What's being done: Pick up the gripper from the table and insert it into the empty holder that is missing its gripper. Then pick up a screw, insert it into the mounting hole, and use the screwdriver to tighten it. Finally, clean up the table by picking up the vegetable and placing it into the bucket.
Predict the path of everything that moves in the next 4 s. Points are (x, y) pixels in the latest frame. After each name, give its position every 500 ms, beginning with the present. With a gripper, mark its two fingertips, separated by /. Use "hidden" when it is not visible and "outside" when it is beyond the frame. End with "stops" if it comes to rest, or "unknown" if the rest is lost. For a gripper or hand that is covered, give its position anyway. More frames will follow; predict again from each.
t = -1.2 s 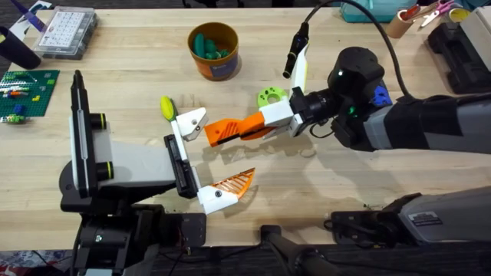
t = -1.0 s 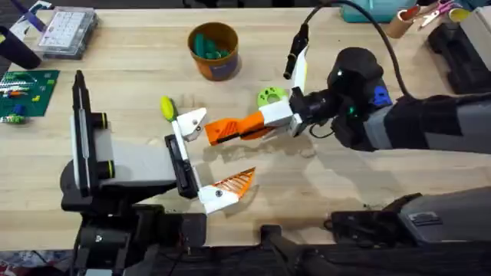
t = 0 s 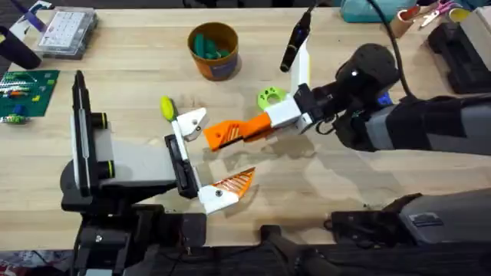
orange gripper finger: (227, 133) (225, 123) (226, 129) (224, 123) (219, 121) (212, 121) (206, 120) stops
robot's left gripper: (236, 124)/(255, 168) (236, 124)/(255, 168) (236, 124)/(255, 167) (236, 123)/(255, 167) (236, 124)/(255, 167) (236, 124)/(254, 167) (230, 119)/(252, 157) (229, 118)/(251, 156) (234, 122)/(254, 164)
robot's right gripper: (244, 135)/(244, 135) (241, 126)/(241, 126) (240, 130)/(240, 130) (239, 124)/(239, 124) (231, 124)/(231, 124) (224, 123)/(224, 123) (212, 118)/(212, 118) (211, 117)/(211, 117) (207, 114)/(210, 120)

